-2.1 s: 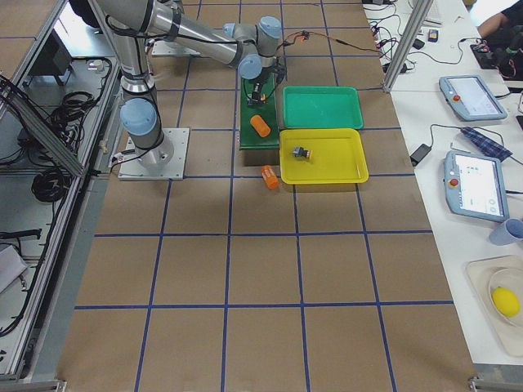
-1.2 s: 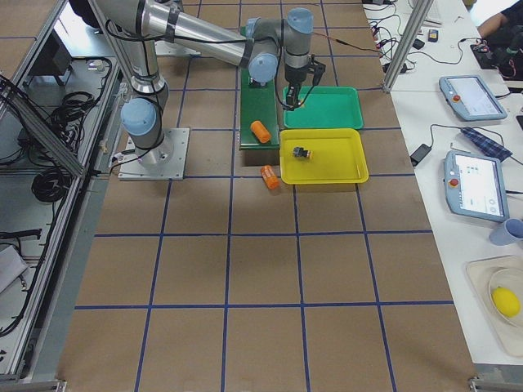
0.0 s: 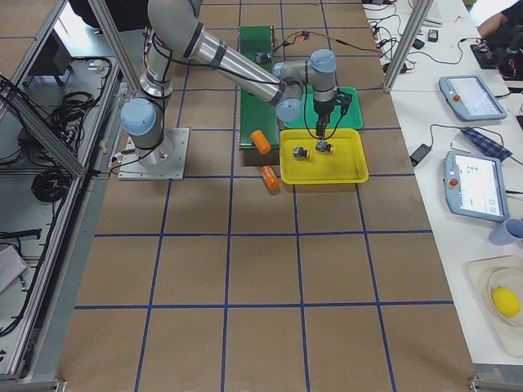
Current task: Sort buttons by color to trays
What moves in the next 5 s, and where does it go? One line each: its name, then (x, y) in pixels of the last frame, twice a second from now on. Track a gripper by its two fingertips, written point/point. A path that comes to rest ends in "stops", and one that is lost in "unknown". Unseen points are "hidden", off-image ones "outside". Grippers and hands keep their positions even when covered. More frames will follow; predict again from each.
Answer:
green-capped push button: hidden (257, 93) (257, 96) (257, 99) (258, 101) (272, 94) (288, 91) (299, 99) (310, 108) stops
green-capped push button: (263, 57) hidden hidden hidden hidden (264, 73) (264, 74) (264, 77) (264, 79) (264, 82) (264, 85)
plain orange cylinder: (261, 141) (254, 169) (252, 171) stops
robot's right gripper: (327, 124)/(322, 139) (301, 103)/(296, 118) (279, 83)/(273, 97) (270, 88)/(265, 101) (262, 98)/(259, 107) (269, 97)/(268, 102) (297, 86)/(295, 92) (313, 104)/(312, 109) (309, 95)/(305, 109) (286, 77)/(282, 91) (270, 77)/(267, 90)

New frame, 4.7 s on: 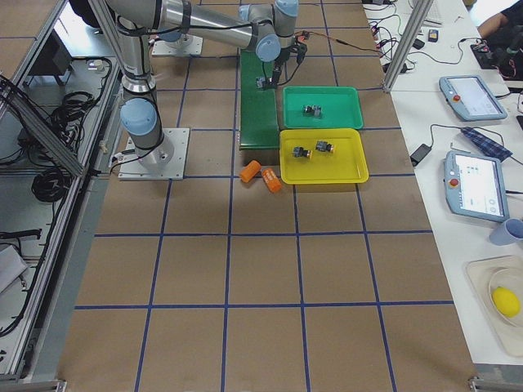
green-capped push button: (264, 82) (264, 86) (265, 89) (266, 92) (286, 98) (307, 104) (319, 109) (320, 113) (322, 117) stops
robot's right gripper: (278, 75)/(275, 88) (268, 77)/(265, 90) (266, 81)/(263, 94) (265, 89)/(263, 96) (275, 82)/(274, 87) (306, 90)/(305, 95) (320, 112)/(319, 118) (314, 95)/(313, 109) (278, 63)/(275, 77) (255, 63)/(250, 78) (256, 64)/(251, 79)

